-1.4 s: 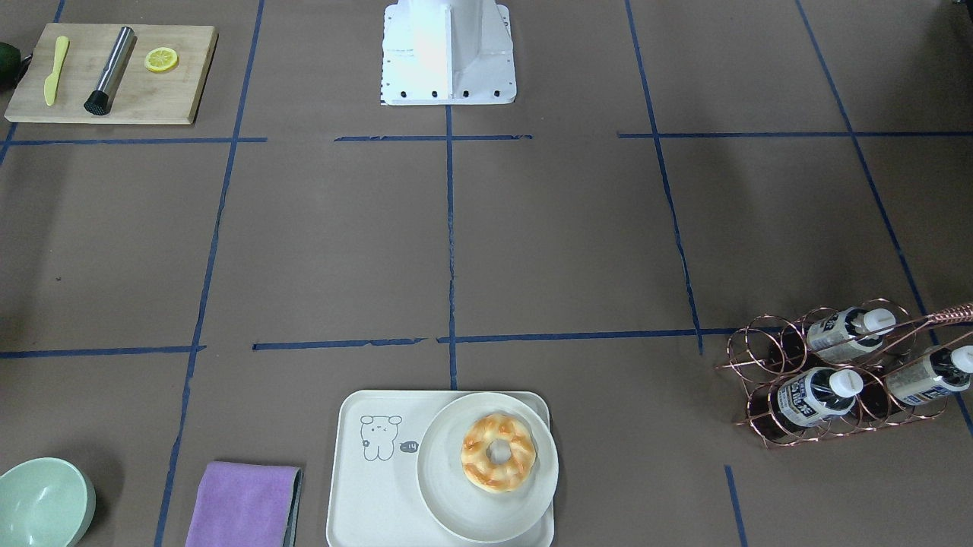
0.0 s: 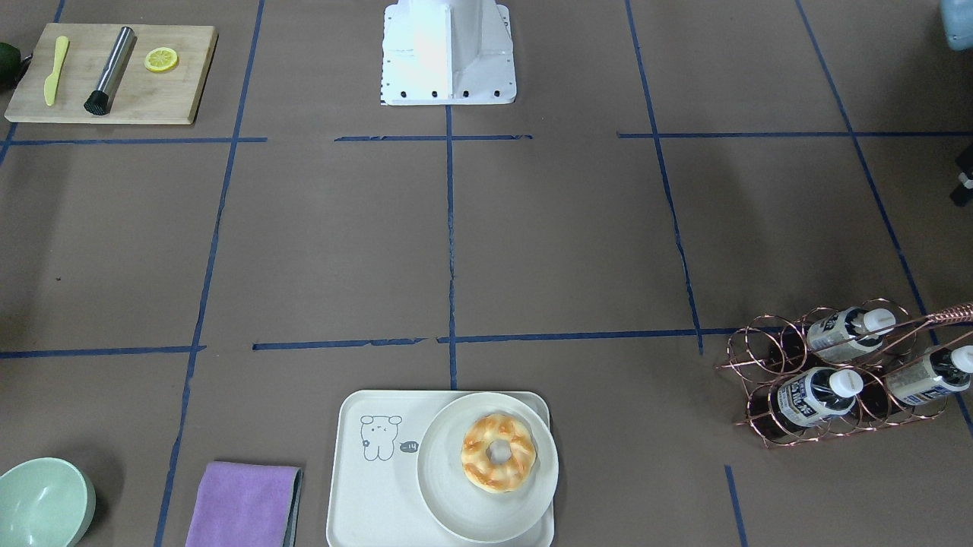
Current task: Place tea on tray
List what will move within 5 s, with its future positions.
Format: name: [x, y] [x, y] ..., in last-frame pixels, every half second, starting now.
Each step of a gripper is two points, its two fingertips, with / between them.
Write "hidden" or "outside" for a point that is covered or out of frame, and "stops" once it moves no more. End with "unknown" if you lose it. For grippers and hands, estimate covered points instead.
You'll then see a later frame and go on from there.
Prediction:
robot's left gripper: outside/[962, 202] [963, 237]/[896, 238] [931, 258]/[866, 267] [909, 304]/[845, 313] [906, 323]/[842, 330] [903, 328]/[844, 334] [896, 330]/[851, 334] [896, 327]/[847, 331] [893, 323]/[848, 325] stops

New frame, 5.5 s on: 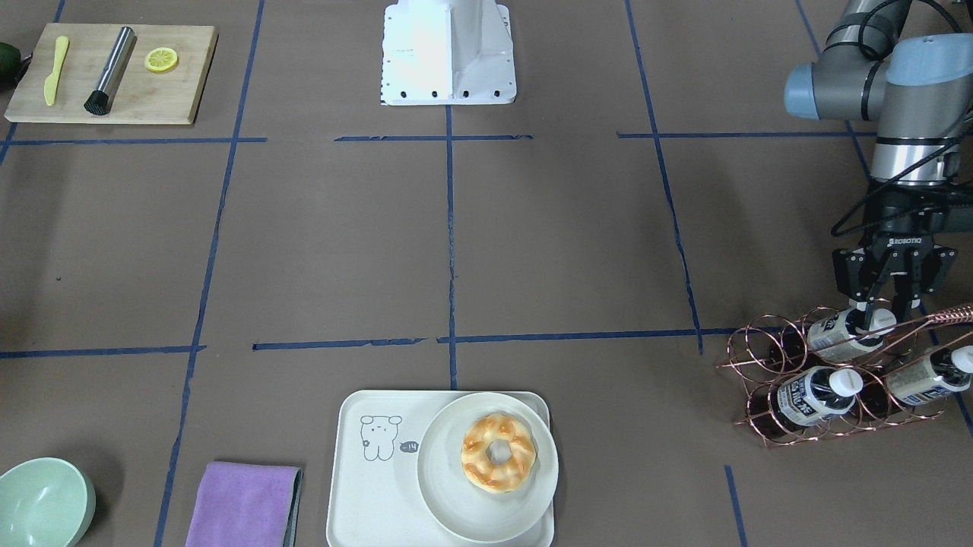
tea bottle with white cap: [829, 337] [830, 338] [832, 338] [837, 336] [846, 329] [860, 312] [877, 290] [894, 268] [893, 242] [795, 240] [651, 250]
robot's left gripper: [894, 326]/[859, 327] [901, 328]/[866, 329] [897, 329]/[870, 331] [895, 329]/[871, 330] [898, 323]/[873, 324] [922, 317]/[896, 317] [944, 292]/[918, 292] outside/[970, 225] outside/[961, 185] [828, 218]/[800, 214] [654, 215]/[626, 215]

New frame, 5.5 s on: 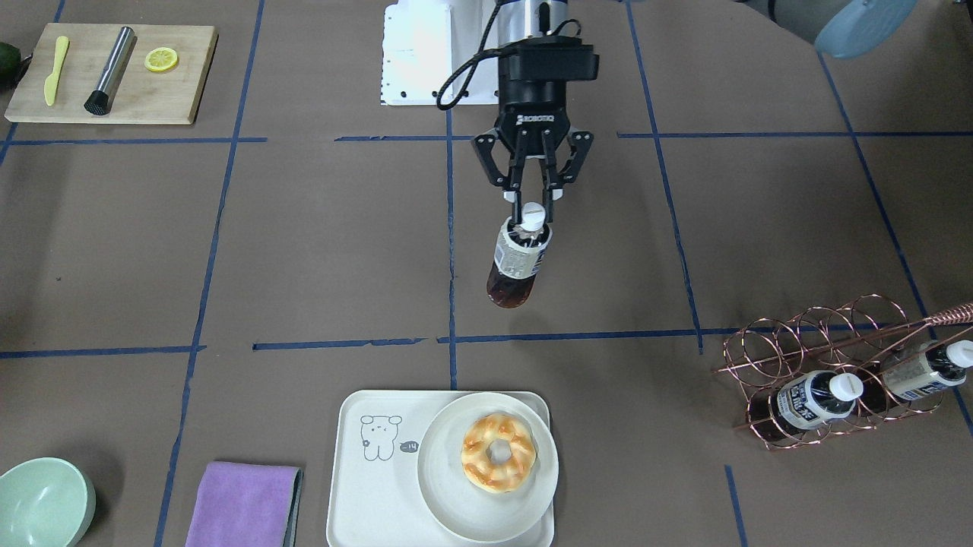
tea bottle with white cap: [518, 260] [477, 266] [459, 269] stops
robot's left gripper: [528, 222]/[502, 224] [478, 232]/[454, 234] [468, 234]/[444, 236] [480, 221]/[426, 225] [521, 174]/[450, 172] [689, 171]/[619, 167] [937, 166]/[861, 157] outside outside stops
robot's right gripper: outside outside outside outside outside outside outside outside [111, 212]/[39, 231] [319, 199]/[248, 212] [467, 224]/[394, 228]

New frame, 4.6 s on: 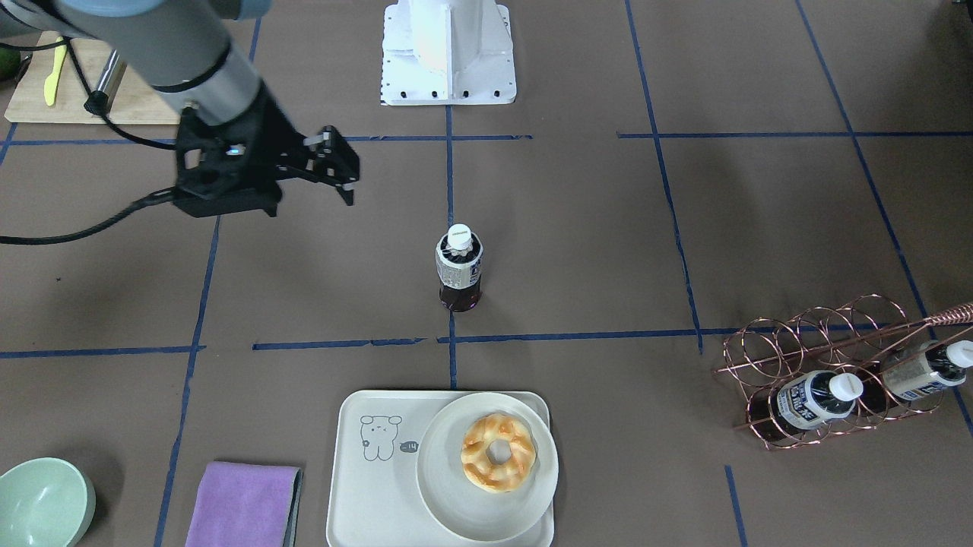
tea bottle with white cap: [459, 269] [459, 269] [459, 269] [459, 269] [460, 270] [460, 270] [458, 277] [433, 321] [384, 397] [368, 425] [368, 428]
robot's right gripper: [354, 201]/[282, 212] [475, 229]/[404, 232] [486, 237]/[426, 239] [480, 240]/[440, 242] [477, 246]/[440, 247] [477, 244]/[444, 245] [476, 243]/[452, 244] [441, 289]/[414, 289] [382, 390]/[353, 390] [356, 412]/[326, 413] [366, 417]/[337, 417]

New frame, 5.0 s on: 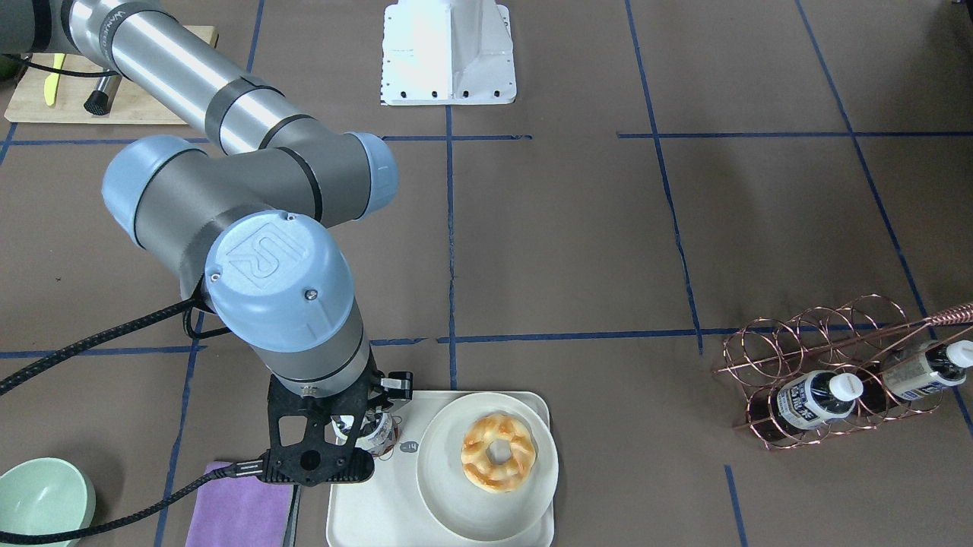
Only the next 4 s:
robot's right gripper: [367, 416]/[338, 417] [379, 413]/[338, 413] [380, 409]/[296, 410] [195, 359]/[104, 366] outside outside outside outside outside

